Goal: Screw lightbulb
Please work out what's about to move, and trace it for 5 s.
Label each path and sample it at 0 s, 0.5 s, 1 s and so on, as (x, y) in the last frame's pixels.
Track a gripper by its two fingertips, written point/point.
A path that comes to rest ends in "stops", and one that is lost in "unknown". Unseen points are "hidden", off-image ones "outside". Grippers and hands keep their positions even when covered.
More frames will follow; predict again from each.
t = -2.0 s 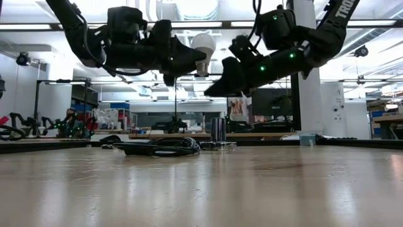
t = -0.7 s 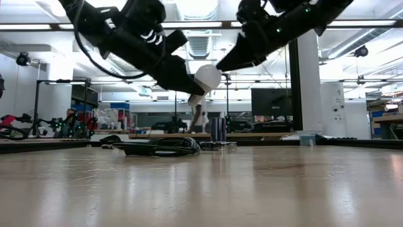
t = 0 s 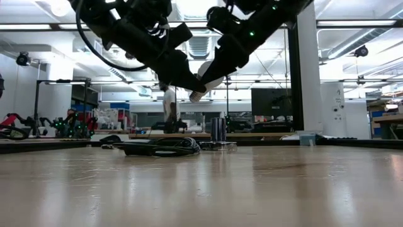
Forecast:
white lightbulb: (208, 79) (212, 77) (225, 76) (224, 84) (222, 97) (220, 101) (219, 102) stops
robot's left gripper: (202, 88)/(204, 90) (199, 91)/(202, 93) (197, 95)/(199, 97) (192, 98)/(194, 100) (182, 113)/(183, 114) (183, 111)/(185, 112) stops
robot's right gripper: (202, 83)/(203, 80) (210, 78)/(210, 77) (221, 71)/(224, 76) (219, 83)/(222, 87) (219, 99)/(221, 102) (217, 100)/(219, 102) (215, 101)/(218, 104) (214, 104)/(217, 106) (215, 104)/(218, 107) (212, 98)/(216, 101) (211, 91)/(215, 95)

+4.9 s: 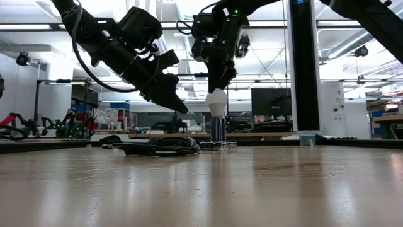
robot's left gripper: (183, 110)/(186, 112) (182, 112)/(184, 113) (177, 112)/(178, 112) (186, 100)/(187, 100) (186, 101)/(186, 101) (185, 106)/(186, 106) (175, 109)/(175, 110) (152, 117)/(154, 118) (157, 124)/(158, 124) (164, 121)/(165, 121) (183, 102)/(184, 102)
robot's right gripper: (211, 92)/(215, 96) (213, 76)/(218, 81) (224, 66)/(229, 71) (230, 80)/(237, 84) (229, 87)/(236, 91) (228, 87)/(232, 90) (230, 90)/(232, 91) (231, 90)/(232, 91) (231, 91)/(232, 91) (230, 89)/(230, 89) (227, 85)/(227, 85)

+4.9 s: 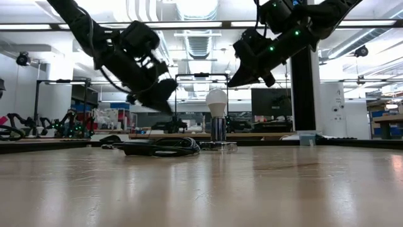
robot's left gripper: (171, 114)/(172, 114) (193, 99)/(193, 99) (204, 107)/(204, 107) (206, 103)/(206, 103) (197, 109)/(197, 109) (203, 99)/(203, 99) (201, 101)/(201, 101) (200, 103)/(200, 103) (203, 102)/(204, 102) (199, 109)/(199, 109) (201, 103)/(201, 103)
robot's right gripper: (228, 86)/(228, 86) (235, 93)/(235, 93) (228, 107)/(228, 107) (227, 105)/(227, 105) (231, 108)/(231, 108) (225, 104)/(225, 104) (226, 108)/(226, 108) (228, 107)/(228, 107) (224, 108)/(224, 108) (230, 117)/(230, 117) (232, 112)/(232, 112)

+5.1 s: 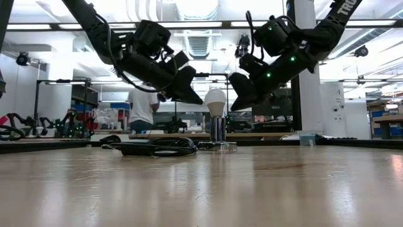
white lightbulb: (216, 103) (215, 103) (214, 103) (215, 103) (215, 103) (215, 103) (215, 103) (215, 103) (214, 104) (210, 111) (168, 135)
robot's left gripper: (202, 103)/(202, 103) (203, 100)/(203, 100) (203, 100)/(203, 100) (202, 104)/(202, 104) (199, 103)/(199, 103) (201, 100)/(201, 100) (201, 100)/(201, 100) (201, 100)/(201, 100) (199, 96)/(200, 96) (199, 96)/(199, 96) (172, 114)/(172, 114)
robot's right gripper: (231, 110)/(231, 110) (225, 97)/(225, 97) (226, 100)/(226, 100) (225, 99)/(225, 99) (235, 107)/(235, 107) (231, 101)/(231, 101) (228, 98)/(228, 98) (227, 100)/(227, 100) (231, 106)/(231, 106) (226, 101)/(226, 101) (231, 109)/(231, 109)

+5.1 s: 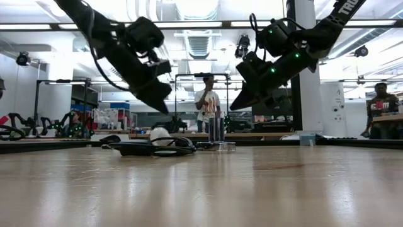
white lightbulb: (162, 138) (158, 139) (158, 139) (160, 139) (157, 139) (156, 139) hidden (136, 138) (127, 139) (121, 139) (116, 139)
robot's left gripper: (167, 113)/(167, 113) (149, 75)/(149, 75) (130, 71)/(130, 71) (128, 73)/(128, 73) (130, 81)/(131, 81) (136, 85)/(136, 85) (141, 80)/(141, 80) (140, 81)/(140, 81) (123, 102)/(123, 102) (124, 102)/(124, 102) (111, 118)/(111, 118)
robot's right gripper: (230, 108)/(230, 108) (210, 89)/(210, 89) (177, 93)/(179, 94) (163, 119)/(172, 122) (158, 127)/(170, 130) (159, 135)/(169, 137) (157, 132)/(166, 136) (146, 117)/(155, 123) (130, 121)/(140, 124) (126, 134)/(137, 138) (128, 144)/(138, 145)

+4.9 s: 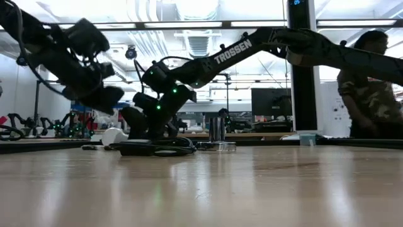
white lightbulb: (117, 139) (115, 138) (118, 138) (120, 138) (121, 123) (120, 105) (145, 51) (181, 44) (204, 46) (210, 56) (206, 75)
robot's left gripper: (113, 114)/(113, 114) (106, 125)/(106, 125) (113, 135)/(113, 135) (124, 126)/(124, 126) (132, 85)/(132, 85) (133, 62)/(133, 62) (135, 18)/(135, 18) outside (149, 24)/(149, 24) (156, 46)/(156, 46) (176, 50)/(176, 50)
robot's right gripper: (128, 144)/(138, 146) (124, 145)/(132, 143) (124, 143)/(130, 141) (129, 147)/(134, 146) (128, 128)/(133, 129) (125, 107)/(129, 111) (149, 47)/(151, 51) (186, 45)/(188, 49) (206, 48)/(207, 54) (212, 58)/(212, 63) (208, 80)/(209, 84)

